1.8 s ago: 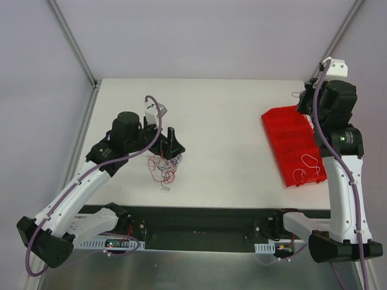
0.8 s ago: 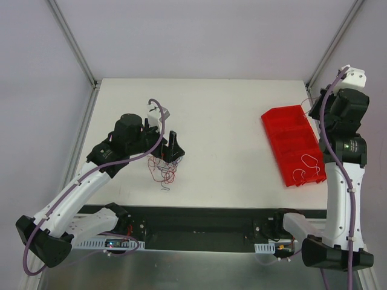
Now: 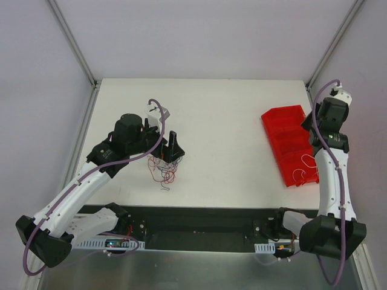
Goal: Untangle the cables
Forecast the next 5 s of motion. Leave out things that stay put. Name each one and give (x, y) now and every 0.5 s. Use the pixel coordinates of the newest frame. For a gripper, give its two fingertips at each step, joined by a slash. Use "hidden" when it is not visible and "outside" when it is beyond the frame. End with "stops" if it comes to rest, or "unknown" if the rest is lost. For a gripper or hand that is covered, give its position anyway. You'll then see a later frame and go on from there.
red cable: (299, 132) (297, 139) (295, 141) stops
robot's left gripper: (169, 142)/(185, 152) (169, 142)/(185, 152) (169, 143)/(185, 153) (168, 142)/(184, 152) (168, 142)/(184, 152) (169, 143)/(184, 152) (169, 143)/(184, 153) (170, 144)/(185, 153) (170, 144)/(185, 153) (174, 129)/(189, 141) (174, 139)/(188, 149)
robot's right gripper: (310, 119)/(310, 119) (314, 134)/(314, 134) (306, 142)/(306, 142) (295, 143)/(295, 143) (295, 138)/(300, 142) (306, 120)/(320, 131) (290, 118)/(303, 128) (283, 125)/(290, 135) (291, 124)/(293, 127) (291, 124)/(291, 124) (282, 123)/(282, 123)

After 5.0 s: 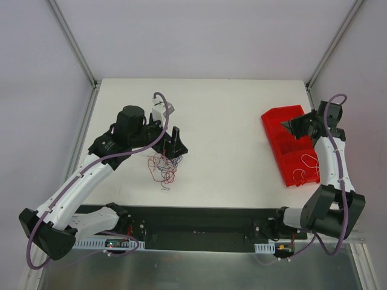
robot's left gripper: (174, 139)/(188, 149) (173, 139)/(187, 150) (173, 139)/(188, 150) (181, 145)/(195, 157) (176, 141)/(191, 152) (174, 140)/(190, 151) (173, 139)/(189, 149) (174, 140)/(189, 150) (174, 140)/(189, 150) (175, 141)/(190, 151) (169, 138)/(185, 145)
robot's right gripper: (283, 123)/(283, 123) (304, 141)/(304, 141) (305, 136)/(305, 136) (305, 146)/(305, 146) (304, 144)/(305, 145) (305, 137)/(313, 139) (302, 128)/(318, 134) (268, 133)/(282, 135) (281, 136)/(281, 136) (291, 143)/(291, 143) (282, 142)/(287, 145)

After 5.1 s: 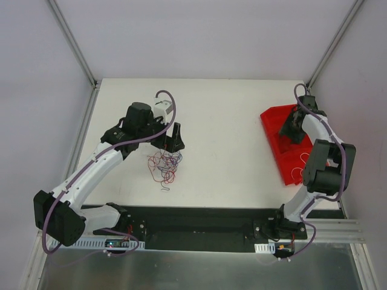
red cable: (163, 168) (163, 168) (163, 168) (163, 168) (163, 168) (170, 164) (252, 127) (253, 128) (284, 128) (299, 124) (306, 126)
robot's left gripper: (168, 138)/(185, 145) (166, 137)/(182, 144) (161, 139)/(176, 142) (144, 166)/(160, 162) (144, 176)/(160, 170) (154, 170)/(172, 165) (156, 167)/(174, 161) (157, 156)/(174, 151) (161, 121)/(179, 125) (160, 136)/(177, 141) (160, 135)/(177, 141)
robot's right gripper: (282, 138)/(290, 142) (285, 132)/(300, 138) (213, 138)/(225, 138) (170, 162)/(176, 160) (166, 164)/(167, 164) (176, 161)/(176, 161) (249, 100)/(249, 100) (271, 99)/(271, 99) (289, 107)/(289, 107) (307, 102)/(307, 102) (322, 95)/(322, 95)

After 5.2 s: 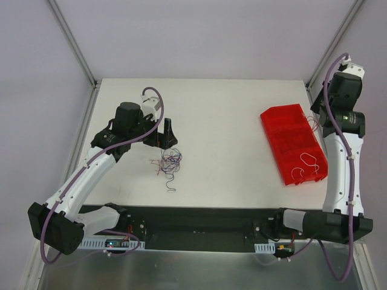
red cable: (308, 129) (303, 133) (298, 137) (294, 141) (294, 141) (294, 141) (294, 141) (294, 141) (294, 141) (294, 141) hidden
dark purple cable: (171, 170) (171, 170) (171, 170) (171, 170) (171, 170) (171, 170) (171, 170) (171, 170) (172, 169) (177, 166) (213, 141)
robot's left gripper: (160, 135)/(178, 141) (161, 135)/(178, 141) (161, 135)/(178, 141) (161, 135)/(178, 141) (161, 135)/(178, 141) (160, 135)/(177, 141) (149, 155)/(165, 154) (147, 173)/(163, 168) (148, 181)/(164, 175) (163, 173)/(178, 166) (162, 169)/(177, 161)
robot's right gripper: (322, 103)/(322, 103) (305, 124)/(305, 124) (296, 131)/(296, 131) (295, 144)/(295, 144) (295, 135)/(304, 140) (266, 139)/(278, 143) (187, 160)/(193, 159) (168, 193)/(176, 184) (176, 188)/(177, 188) (185, 178)/(185, 178) (271, 99)/(271, 99)

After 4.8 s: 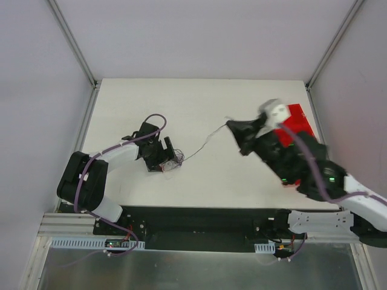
dark purple cable: (193, 150) (253, 124) (217, 126) (217, 134) (216, 129) (216, 125) (222, 114) (228, 92) (222, 81) (231, 86) (239, 93)
tangle of purple and orange cables: (172, 161) (177, 164) (178, 167) (178, 167) (179, 167) (179, 167) (178, 166) (174, 161) (170, 156) stops
robot's left gripper: (163, 169)/(178, 162) (160, 168)/(174, 160) (158, 145)/(174, 144) (207, 123)/(220, 137) (205, 134)/(218, 146) (203, 119)/(216, 137) (204, 143)/(210, 146) (167, 139)/(170, 139) (144, 147)/(144, 147) (171, 138)/(182, 140) (193, 140)/(203, 150)
robot's right gripper: (228, 121)/(228, 121) (303, 71)/(303, 71) (236, 82)/(236, 82) (240, 72)/(240, 72) (247, 62)/(247, 62) (234, 70)/(234, 70) (256, 44)/(256, 44) (276, 35)/(276, 35) (282, 29)/(282, 29) (273, 36)/(273, 36) (269, 37)/(269, 37)

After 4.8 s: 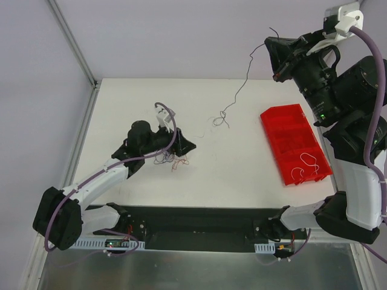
dark purple cable: (238, 91) (240, 97) (234, 90) (241, 78) (260, 83) (237, 108) (230, 128) (238, 152) (242, 159) stops
tangle of purple and orange cables: (170, 156) (170, 156) (168, 157) (165, 161) stops
robot's left gripper: (187, 139)/(196, 145) (203, 138)/(212, 150) (204, 137)/(204, 137) (156, 147)/(156, 147) (149, 149)/(149, 149) (141, 142)/(157, 136) (148, 120)/(165, 117) (163, 116)/(179, 115) (170, 121)/(184, 122) (171, 126)/(184, 128) (171, 126)/(184, 128)
robot's right gripper: (270, 37)/(270, 37) (267, 38)/(267, 38) (278, 37)/(278, 37) (304, 33)/(304, 33) (318, 32)/(318, 32) (278, 62)/(278, 62) (257, 99)/(257, 99) (245, 122)/(245, 122) (250, 152)/(250, 152) (243, 154)/(258, 158) (242, 158)/(255, 165)

